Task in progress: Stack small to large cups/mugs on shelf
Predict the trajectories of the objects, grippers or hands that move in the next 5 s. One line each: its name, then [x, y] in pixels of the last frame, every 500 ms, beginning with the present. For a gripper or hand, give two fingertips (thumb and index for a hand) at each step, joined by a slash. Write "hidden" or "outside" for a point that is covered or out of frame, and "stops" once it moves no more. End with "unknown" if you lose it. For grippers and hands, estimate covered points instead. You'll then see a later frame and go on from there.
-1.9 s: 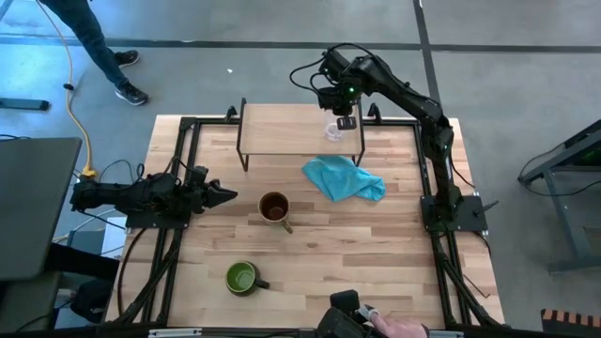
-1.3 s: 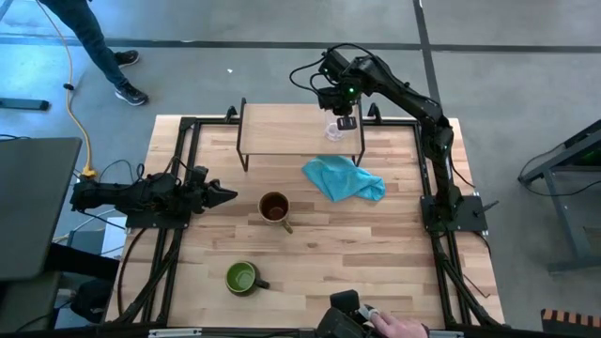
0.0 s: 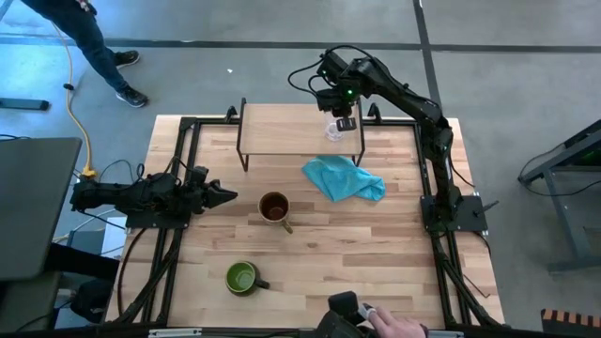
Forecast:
hand on the right: [366, 329]/[369, 315] [366, 329]/[368, 314] [365, 330]/[367, 315] [364, 331]/[366, 317] [362, 333]/[364, 319] [362, 333]/[364, 318] [364, 333]/[366, 320] [366, 333]/[369, 321] [367, 334]/[370, 322] [372, 336]/[376, 325] outside
robot's right gripper: [332, 115]/[331, 110] [334, 114]/[333, 107] [334, 115]/[332, 107] [334, 117]/[332, 110] [333, 119]/[331, 111] [331, 116]/[329, 108] [332, 118]/[331, 110] [335, 118]/[334, 110] [336, 118]/[334, 110] [339, 114]/[337, 106] [345, 110]/[344, 101]

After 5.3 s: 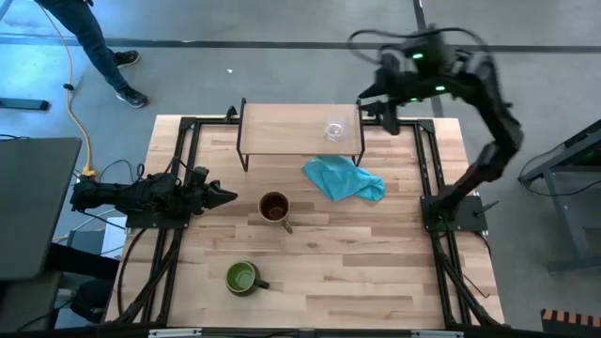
robot's left gripper: [237, 196]/[236, 198] [237, 196]/[236, 198] [237, 196]/[236, 198] [237, 196]/[236, 198] [237, 195]/[236, 197] [238, 193]/[236, 194] [234, 207]/[232, 209] [227, 224]/[224, 224] [223, 246]/[220, 246] [224, 249]/[222, 251] [228, 251]/[226, 254]
robot's right gripper: [356, 108]/[356, 99] [387, 114]/[385, 104] [389, 128]/[385, 118] [399, 136]/[396, 125] [404, 143]/[402, 134] [393, 146]/[393, 138] [370, 169]/[368, 161] [369, 175]/[366, 168] [371, 178]/[367, 171] [375, 187]/[372, 179] [370, 189]/[369, 182]

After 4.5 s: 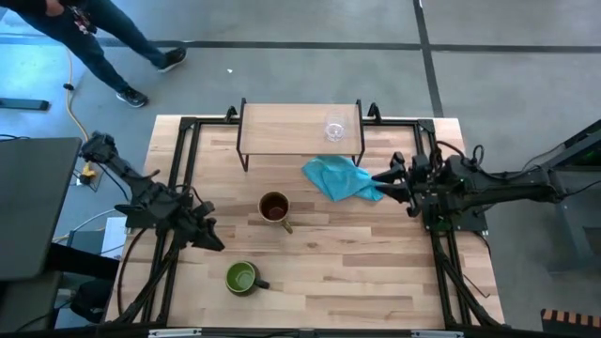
robot's left gripper: [224, 249]/[222, 251] [228, 251]/[226, 254] [227, 258]/[227, 261] [222, 266]/[221, 269] [221, 265]/[222, 267] [221, 264]/[222, 267] [226, 265]/[226, 270] [238, 257]/[239, 263] [229, 260]/[231, 264] [225, 267]/[229, 269] [223, 277]/[227, 279]

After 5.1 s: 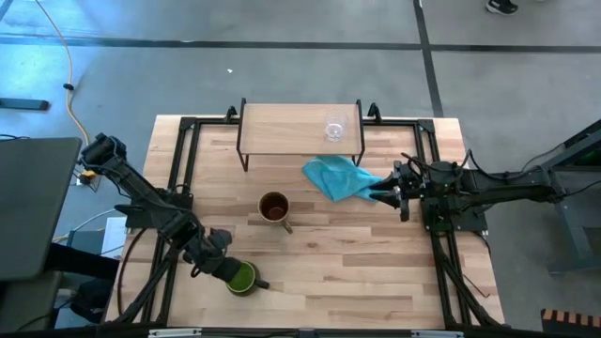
green mug: [244, 279] [244, 279] [244, 279] [244, 279] [246, 277] [245, 268] [245, 256] [243, 250] [241, 248] stops
robot's left gripper: [224, 276]/[228, 279] [227, 274]/[231, 276] [227, 274]/[232, 276] [227, 274]/[232, 276] [232, 272]/[233, 273] [229, 266]/[229, 266] [232, 249]/[232, 249] [233, 230]/[233, 230] stops

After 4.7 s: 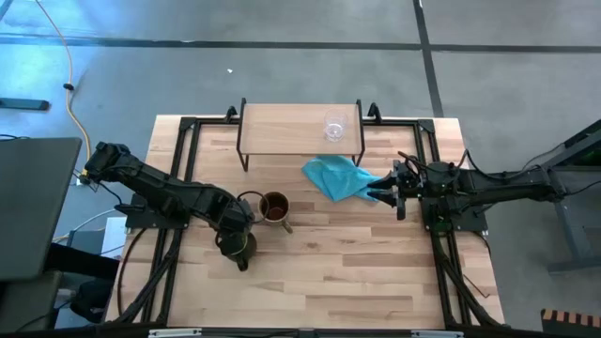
green mug: [239, 246] [238, 247] [238, 248] [238, 248] [238, 247] [238, 242] [240, 226] [248, 199] [265, 178] [275, 162] [285, 142]
robot's left gripper: [233, 230]/[233, 230] [231, 231]/[231, 231] [233, 232]/[233, 233] [234, 233]/[234, 234] [234, 231]/[234, 231] [233, 227]/[233, 227] [235, 209]/[235, 209] [241, 181]/[241, 181] [260, 158]/[260, 158] [271, 143]/[271, 143] [278, 123]/[278, 123]

